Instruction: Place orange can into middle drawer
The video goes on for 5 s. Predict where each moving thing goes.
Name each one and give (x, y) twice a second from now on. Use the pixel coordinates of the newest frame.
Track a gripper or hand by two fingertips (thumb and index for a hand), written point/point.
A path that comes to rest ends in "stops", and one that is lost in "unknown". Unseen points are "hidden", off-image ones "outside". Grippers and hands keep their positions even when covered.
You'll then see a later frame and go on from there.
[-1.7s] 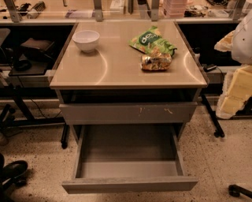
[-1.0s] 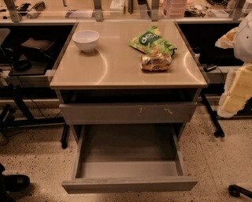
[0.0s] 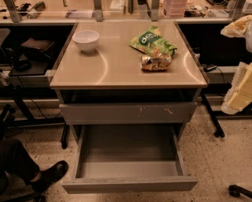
robot gripper: (228, 112)/(222, 32) (210, 81)/(205, 15) (187, 55)/(184, 5) (169, 40)/(167, 1) (165, 40)/(163, 3) (160, 41)/(160, 6) (156, 42)/(156, 11) (152, 47)/(152, 19) (150, 60)/(149, 33) (151, 69)/(150, 44) (152, 70)/(151, 46)
human hand: outside (1, 92)/(16, 94) outside outside outside (2, 138)/(5, 143) outside outside outside outside outside

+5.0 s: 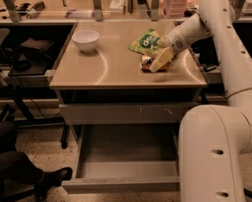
crumpled orange can: (156, 62) (156, 62) (156, 62) (158, 59) (162, 47) (170, 53) (174, 64) (176, 77) (174, 91) (173, 103) (171, 111)
green chip bag: (152, 45) (151, 44) (148, 45) (147, 48) (148, 49) stops
robot gripper: (152, 70)/(151, 46) (150, 67)/(150, 49) (150, 65)/(150, 52) (151, 60)/(150, 50) (156, 48)/(154, 38) (162, 53)/(160, 44) (166, 63)/(165, 54) (168, 77)/(167, 67) (166, 91)/(164, 81) (164, 104)/(163, 92) (162, 112)/(161, 99)

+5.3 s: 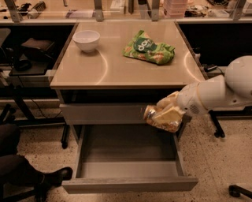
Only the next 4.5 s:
crumpled orange can: (162, 119) (148, 133) (138, 137) (134, 132) (137, 136) (143, 144) (150, 152) (152, 156) stops
robot gripper: (154, 120)/(154, 107) (140, 134)/(141, 121) (131, 140)/(133, 126) (126, 135)/(130, 121) (129, 138)/(134, 125) (136, 145)/(141, 134) (143, 152)/(148, 142) (145, 155)/(151, 145) stops

